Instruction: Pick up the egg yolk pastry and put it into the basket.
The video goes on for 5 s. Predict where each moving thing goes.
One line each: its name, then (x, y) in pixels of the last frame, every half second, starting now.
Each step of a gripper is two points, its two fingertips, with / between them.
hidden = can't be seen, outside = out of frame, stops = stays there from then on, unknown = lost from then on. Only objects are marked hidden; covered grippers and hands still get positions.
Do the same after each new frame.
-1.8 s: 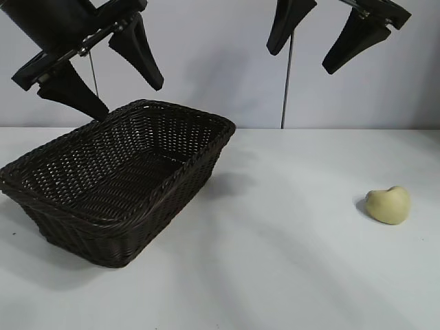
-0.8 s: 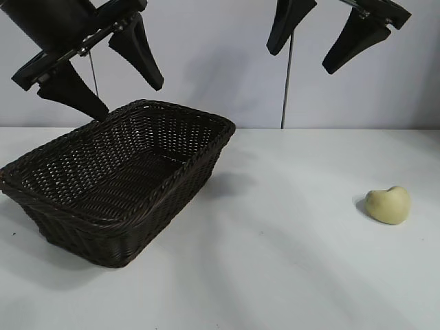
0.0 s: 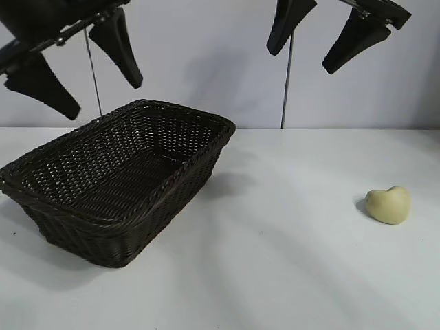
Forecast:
dark wicker basket: (118, 181) (118, 181) (118, 181) (118, 181) (118, 181) (127, 182) (141, 180) (167, 155) (206, 169) (209, 181) (204, 191)
robot's left gripper: (100, 126)/(143, 106) outside/(54, 139) (1, 209)/(55, 174) (5, 225)/(53, 185) (28, 258)/(71, 220) (52, 262)/(68, 247) (59, 253)/(66, 246) (80, 197)/(87, 192) (113, 192)/(120, 189) (128, 185)/(134, 183) (121, 204)/(127, 202)

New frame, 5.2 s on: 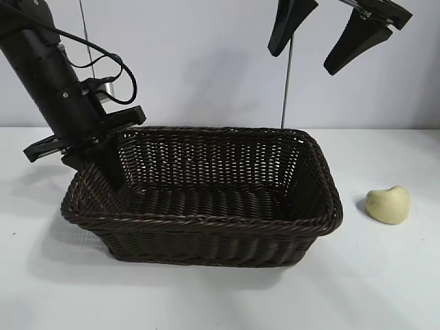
robot's left gripper: (125, 204)/(131, 202) (118, 202)/(146, 193) (99, 140)/(131, 130) (112, 79)/(145, 60) (134, 104)/(166, 84) (127, 107)/(161, 88) stops
robot's right gripper: (279, 67)/(315, 80) (279, 67)/(315, 80) (279, 67)/(315, 80) (279, 67)/(315, 80) (279, 67)/(315, 80) (279, 67)/(315, 80) (285, 72)/(321, 84) (331, 88)/(369, 88) (387, 84)/(428, 86) (385, 102)/(425, 106) (370, 165)/(408, 168)

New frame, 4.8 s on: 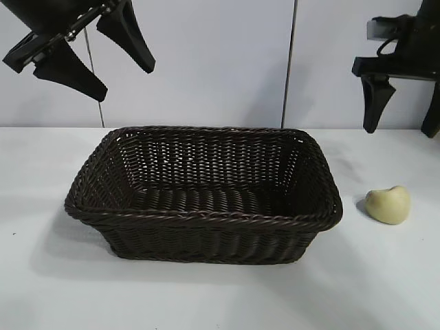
pale yellow egg yolk pastry: (388, 205) (388, 205) (388, 204) (387, 189) (392, 140) (351, 113) (299, 112) (240, 136) (235, 159) (233, 180) (231, 202)
robot's right gripper: (374, 143)/(413, 146) (366, 186)/(404, 190) (364, 208)/(401, 211) (378, 210)/(384, 211) (383, 147)/(389, 148) (365, 102)/(371, 103) (285, 116)/(292, 117) (229, 146)/(236, 146) (216, 156)/(244, 157) (218, 152)/(252, 154) (265, 95)/(298, 101)

